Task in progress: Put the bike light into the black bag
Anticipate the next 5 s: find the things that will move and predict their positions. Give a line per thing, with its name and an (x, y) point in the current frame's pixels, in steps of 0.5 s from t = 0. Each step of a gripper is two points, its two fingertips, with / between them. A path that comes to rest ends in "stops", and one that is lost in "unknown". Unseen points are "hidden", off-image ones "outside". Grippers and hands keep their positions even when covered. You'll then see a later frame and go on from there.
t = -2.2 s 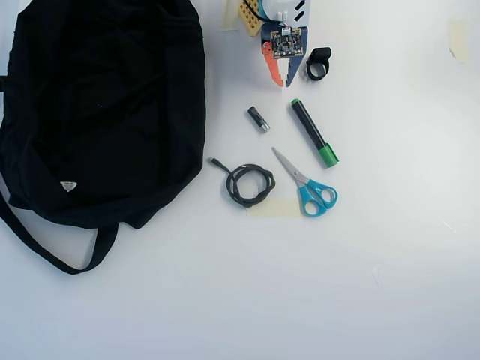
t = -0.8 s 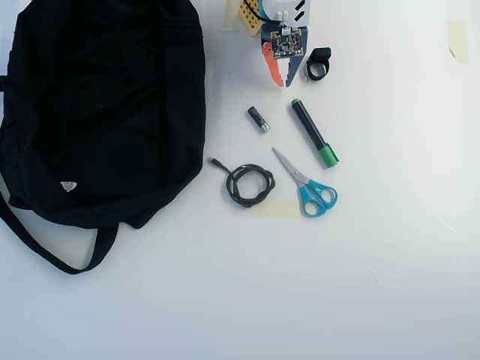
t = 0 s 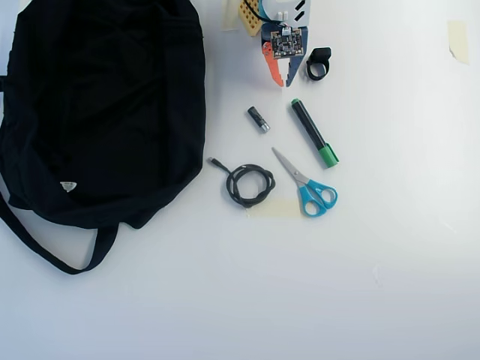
orange and blue gripper: (282, 86)/(287, 86) (305, 100)/(312, 101) (288, 194)/(295, 195) (272, 227)/(281, 228) (266, 213)/(274, 215) (289, 170)/(297, 170) (309, 106)/(316, 103) (303, 80)/(310, 76) (299, 82)/(309, 73) (293, 89)/(316, 70) (273, 93)/(320, 65)

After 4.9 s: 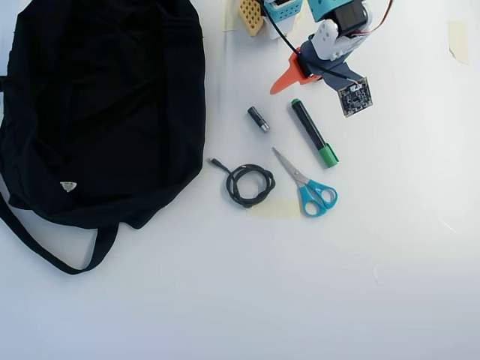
black bike light with strap: (319, 63) (319, 63) (320, 62) (321, 61) (322, 61) (322, 61) (326, 64) (344, 77) (335, 89) (244, 90) (153, 91)
orange and blue gripper: (271, 94)/(318, 66) (281, 88)/(329, 62) (279, 85)/(327, 60) (277, 82)/(325, 58) (278, 81)/(327, 55) (284, 85)/(327, 58) (308, 81)/(330, 61) (330, 87)/(342, 80) (318, 95)/(331, 93) (226, 88)/(237, 89) (135, 82)/(143, 84)

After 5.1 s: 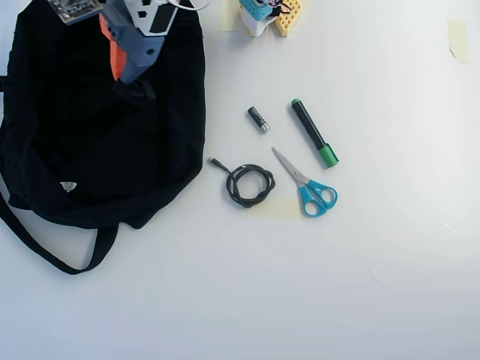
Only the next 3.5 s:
black bike light with strap: (134, 91) (124, 92) (113, 94) (107, 94) stops
orange and blue gripper: (117, 80)/(124, 83) (179, 100)/(187, 103) (241, 120)/(250, 122) (283, 110)/(292, 111) (286, 83)/(292, 83) (278, 92)/(284, 93) (277, 89)/(283, 90) (276, 87)/(282, 87)

